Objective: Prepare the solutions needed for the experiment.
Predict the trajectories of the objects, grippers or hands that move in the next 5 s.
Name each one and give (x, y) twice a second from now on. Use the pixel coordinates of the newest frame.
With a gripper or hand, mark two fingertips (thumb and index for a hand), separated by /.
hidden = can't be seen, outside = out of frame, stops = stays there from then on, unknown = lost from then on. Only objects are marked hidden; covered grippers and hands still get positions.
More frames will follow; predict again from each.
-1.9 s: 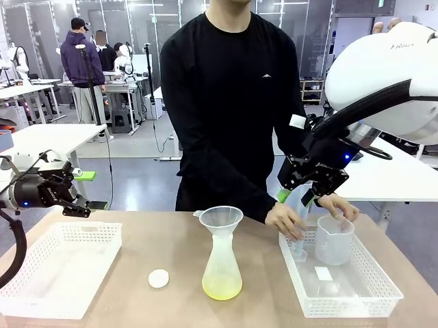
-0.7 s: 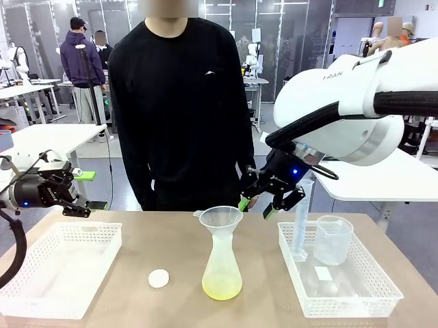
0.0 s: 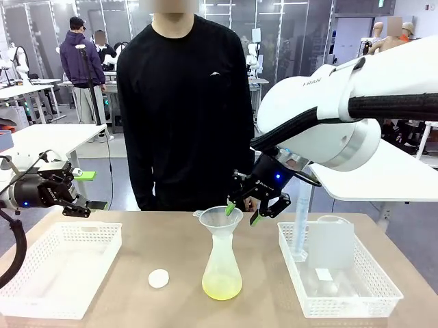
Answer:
clear plastic funnel: (220, 227) (220, 227) (220, 227) (221, 228) (220, 224) (217, 213) (217, 193) (238, 181) (287, 178) (328, 177) (332, 200)
hand on the right: (246, 208)/(251, 212) outside outside outside outside (266, 213)/(272, 216) (262, 213)/(269, 217) (261, 213)/(268, 217) (261, 213)/(267, 217) (257, 209)/(262, 215) (230, 216)/(243, 228)
robot's right gripper: (250, 223)/(228, 213) (249, 227)/(231, 218) (240, 225)/(234, 222) (237, 225)/(236, 224) (236, 223)/(234, 223) (234, 209)/(233, 208) (234, 188)/(233, 187) (241, 179)/(240, 178) (296, 174)/(295, 174) (347, 174)/(345, 174) (350, 193)/(349, 192)

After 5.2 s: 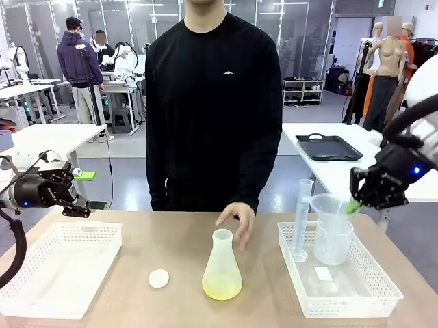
clear plastic funnel: (332, 214) (333, 251) (331, 267) (331, 285) (331, 285) (332, 283) (336, 279) (338, 275) stops
conical flask with yellow liquid: (222, 268) (214, 260) (211, 244) (211, 236) (220, 219) (228, 210) (217, 208) (211, 206) (212, 204) (213, 203) (211, 211)
white screw cap: (159, 278) (159, 278) (159, 278) (159, 278) (162, 274) (185, 239) (217, 177) (211, 175) (211, 174) (212, 173) (210, 181)
hand on the left: outside (161, 213)/(158, 220) (162, 214)/(159, 220) (162, 217)/(157, 225) (167, 236)/(156, 247) (192, 234)/(184, 244) (219, 170)/(218, 182) (216, 167)/(209, 181) (216, 161)/(206, 177) (216, 154)/(202, 174) (214, 165)/(203, 183)
hand on the right: (217, 224)/(236, 240) (203, 228)/(214, 243) (204, 212)/(207, 228) (206, 202)/(207, 219) (213, 191)/(226, 199) (225, 178)/(231, 193) (221, 173)/(219, 189) (217, 170)/(213, 185) (218, 169)/(215, 183) (219, 167)/(216, 182) (219, 172)/(221, 181)
robot's right gripper: (348, 215)/(347, 214) (349, 248)/(348, 247) (348, 255)/(339, 250) (353, 257)/(332, 245) (355, 257)/(332, 244) (353, 251)/(330, 238) (314, 206)/(302, 186) (306, 187)/(308, 161) stops

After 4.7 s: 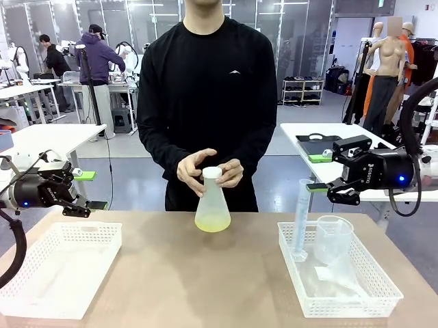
conical flask with yellow liquid: (213, 202) (211, 216) (205, 235) (191, 263) stops
white screw cap: (212, 172) (209, 186) (203, 204) (191, 231) stops
hand on the left: (216, 152)/(201, 173) (213, 174)/(204, 190) (209, 199)/(203, 210) (198, 222)/(188, 232) (175, 211)/(168, 218) (157, 212)/(153, 219) outside outside (238, 211)/(243, 215) (293, 251)/(289, 263) (333, 281)/(333, 294)
hand on the right: (219, 167)/(216, 181) (219, 175)/(223, 181) (227, 184)/(236, 185) (256, 197)/(261, 200) (248, 201)/(250, 206) (248, 202)/(249, 206) (252, 197)/(253, 202) (257, 192)/(259, 196) (263, 186)/(264, 190) (280, 186)/(275, 192) (301, 200)/(299, 207)
robot's left gripper: (95, 179)/(107, 205) (95, 179)/(107, 205) (95, 179)/(107, 205) (95, 179)/(107, 205) (95, 179)/(107, 205) (97, 174)/(110, 198) (104, 176)/(119, 182) (111, 183)/(123, 179) (120, 189)/(132, 176) (137, 198)/(149, 178) (146, 199)/(157, 178)

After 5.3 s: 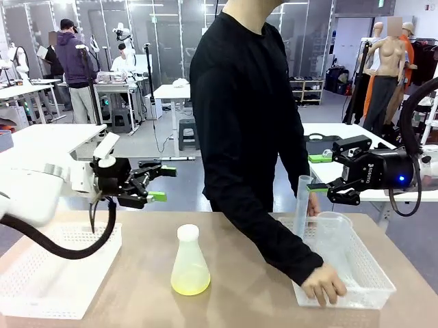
clear plastic funnel: (337, 267) (324, 207) (321, 165) (324, 142) (331, 141) (334, 141) (334, 141) (334, 141) (334, 141) (334, 141) hidden
white perforated basket: (334, 263) (319, 204) (315, 165) (319, 143) (328, 142) (331, 141) stops
clear graduated cylinder: (300, 215) (298, 173) (298, 140) (302, 122) (310, 124) (313, 124) stops
clear plastic beaker: (333, 236) (323, 185) (318, 150) (318, 132) (325, 133) (328, 133) stops
hand on the left: (339, 284)/(344, 295) (323, 212)/(324, 221) (321, 166)/(320, 174) (323, 142)/(322, 149) (327, 143)/(328, 149) (329, 143)/(330, 149) (330, 142)/(330, 149) (330, 142)/(331, 149) (331, 141)/(332, 148) (333, 142)/(334, 148) (337, 142)/(339, 149)
hand on the right: (310, 212)/(313, 217) (306, 175)/(312, 177) (297, 144)/(302, 148) (295, 127)/(300, 131) (304, 128)/(309, 131) (308, 128)/(313, 131) (308, 128)/(313, 131) (308, 128)/(313, 131) outside outside outside
robot's left gripper: (166, 197)/(176, 173) (181, 208)/(192, 185) (179, 224)/(193, 201) (163, 234)/(183, 213) (166, 240)/(186, 221) (173, 248)/(195, 230) (182, 251)/(203, 233) (189, 251)/(208, 235) (201, 247)/(209, 241) (201, 247)/(208, 243) (204, 246)/(205, 245)

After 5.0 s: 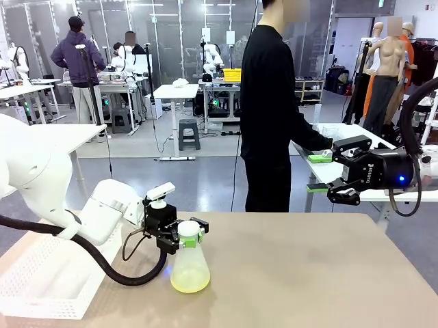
conical flask with yellow liquid: (190, 260) (184, 241) (152, 206) (88, 182) (39, 197) (39, 220) (53, 236) (60, 249) (64, 252) stops
white screw cap: (189, 228) (182, 209) (149, 172) (81, 148) (27, 163) (24, 188) (40, 206) (51, 219) (54, 223) stops
robot's left gripper: (204, 246)/(205, 245) (199, 233)/(206, 228) (168, 192)/(176, 188) (101, 164)/(109, 160) (39, 176)/(46, 172) (45, 203)/(52, 198) (58, 218)/(64, 213) (69, 233)/(74, 227) (73, 240)/(79, 234) (65, 248)/(81, 232) (55, 254)/(78, 233)

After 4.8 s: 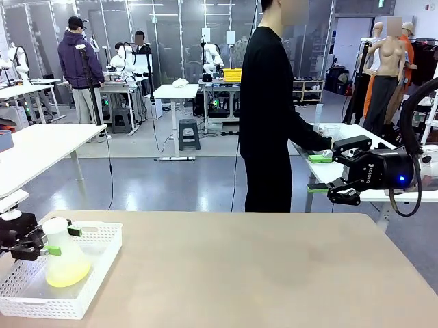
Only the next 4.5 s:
robot's left gripper: (58, 254)/(79, 233) (53, 254)/(75, 233) (53, 254)/(75, 232) (40, 249)/(65, 227) (3, 240)/(32, 222) outside/(44, 211) outside/(19, 191) outside/(25, 189) outside/(23, 190) (11, 173)/(35, 207)

